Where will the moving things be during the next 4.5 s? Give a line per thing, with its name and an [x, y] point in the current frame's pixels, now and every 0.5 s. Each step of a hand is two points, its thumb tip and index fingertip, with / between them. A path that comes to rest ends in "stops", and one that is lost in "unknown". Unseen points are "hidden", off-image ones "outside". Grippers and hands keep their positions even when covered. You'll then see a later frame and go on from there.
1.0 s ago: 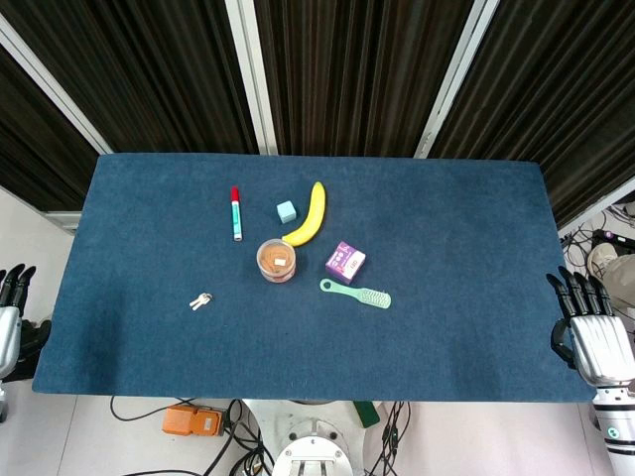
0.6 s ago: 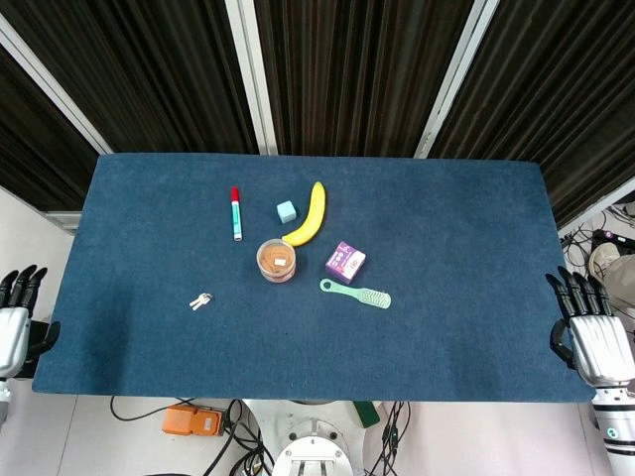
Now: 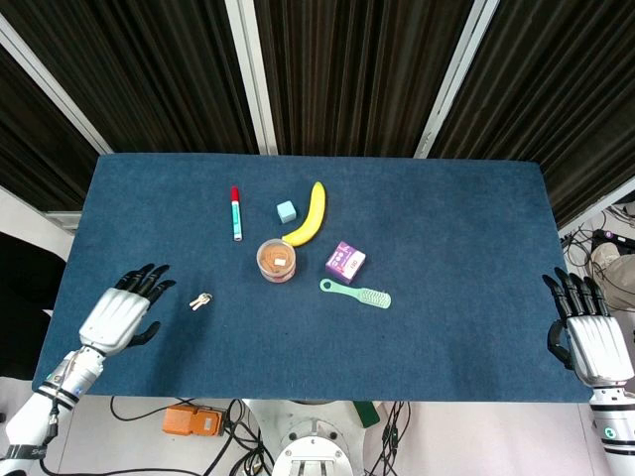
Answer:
left robot hand: [158, 323]/[175, 283] [199, 316]/[215, 289] [211, 309]/[226, 288] [210, 307]/[222, 288] [209, 306]/[220, 289] [205, 304]/[214, 292] [203, 303]/[211, 294] [204, 301]/[211, 294] [205, 291]/[209, 284] [197, 267]/[200, 262]

